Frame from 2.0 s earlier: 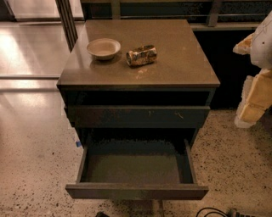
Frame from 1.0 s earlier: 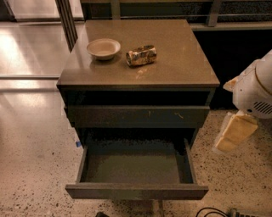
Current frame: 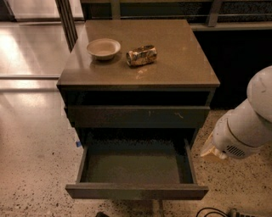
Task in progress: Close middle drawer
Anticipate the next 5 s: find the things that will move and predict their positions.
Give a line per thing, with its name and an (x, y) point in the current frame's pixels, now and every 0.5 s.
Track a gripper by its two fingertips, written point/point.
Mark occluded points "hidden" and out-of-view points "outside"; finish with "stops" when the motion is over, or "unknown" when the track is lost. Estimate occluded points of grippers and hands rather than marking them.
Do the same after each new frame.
robot gripper: (201, 153)/(202, 156) (201, 154)/(201, 157) (187, 165)/(188, 168) (168, 184)/(169, 187) (153, 210)/(153, 213) (153, 209)/(153, 213) (154, 210)/(154, 213) (149, 206)/(149, 210) (148, 206)/(148, 209) (142, 203)/(142, 206) (139, 201)/(139, 204)

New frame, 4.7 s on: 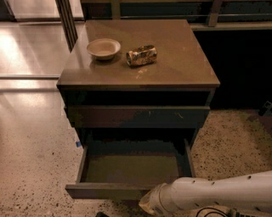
dark gray drawer: (137, 167) (137, 167) (137, 167) (137, 166) (137, 163) (137, 162) (137, 162) (137, 162) (137, 159) (138, 157) (138, 157)
robot gripper: (140, 202)/(139, 205) (139, 201)/(138, 203) (138, 200)/(137, 202) (135, 198)/(134, 200) (129, 192)/(128, 195) (128, 192)/(127, 195) (131, 191)/(130, 193) (135, 189)/(134, 192) (134, 186)/(133, 188) (133, 181)/(132, 184) (133, 179)/(132, 182)

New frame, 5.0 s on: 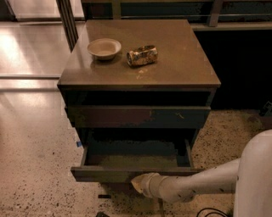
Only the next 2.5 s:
dark gray drawer: (138, 157) (138, 154) (138, 150) (138, 148) (138, 145) (138, 142)
robot gripper: (133, 179)/(132, 182) (131, 174)/(130, 177) (130, 169)/(129, 171) (130, 161)/(129, 163) (130, 156)/(129, 159) (129, 149)/(128, 151)

